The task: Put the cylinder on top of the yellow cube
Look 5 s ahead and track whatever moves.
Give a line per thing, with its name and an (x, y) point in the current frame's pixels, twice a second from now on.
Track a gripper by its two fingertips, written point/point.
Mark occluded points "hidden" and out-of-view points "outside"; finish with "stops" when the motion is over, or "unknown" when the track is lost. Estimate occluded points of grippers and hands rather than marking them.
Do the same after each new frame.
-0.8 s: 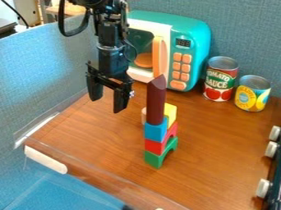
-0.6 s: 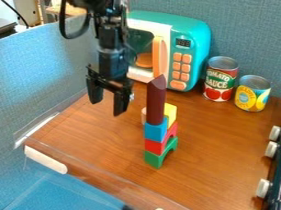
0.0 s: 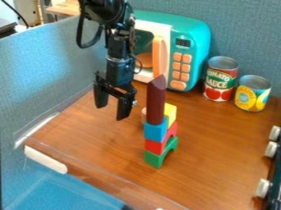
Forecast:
pale wooden cylinder: (148, 117) (148, 117) (148, 117) (148, 117) (147, 115) (147, 97) (147, 80) (160, 70) (163, 78) (164, 87) (164, 94)
black robot gripper: (102, 106)/(122, 118) (112, 111)/(131, 123) (121, 112)/(141, 123) (131, 112)/(151, 123) (137, 116)/(154, 124) (137, 100)/(153, 107) (138, 84)/(153, 89) (150, 76)/(166, 80) (152, 87)/(169, 91) (152, 95)/(170, 99) (151, 101)/(169, 105)

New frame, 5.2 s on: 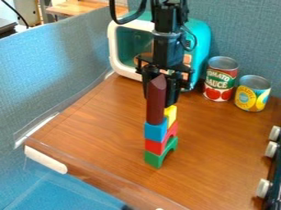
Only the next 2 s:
pale wooden cylinder: (163, 96) (162, 99) (163, 102) stops
black robot gripper: (151, 103)/(169, 107) (147, 106)/(168, 112) (146, 107)/(171, 115) (152, 97)/(182, 105) (166, 72)/(196, 80)

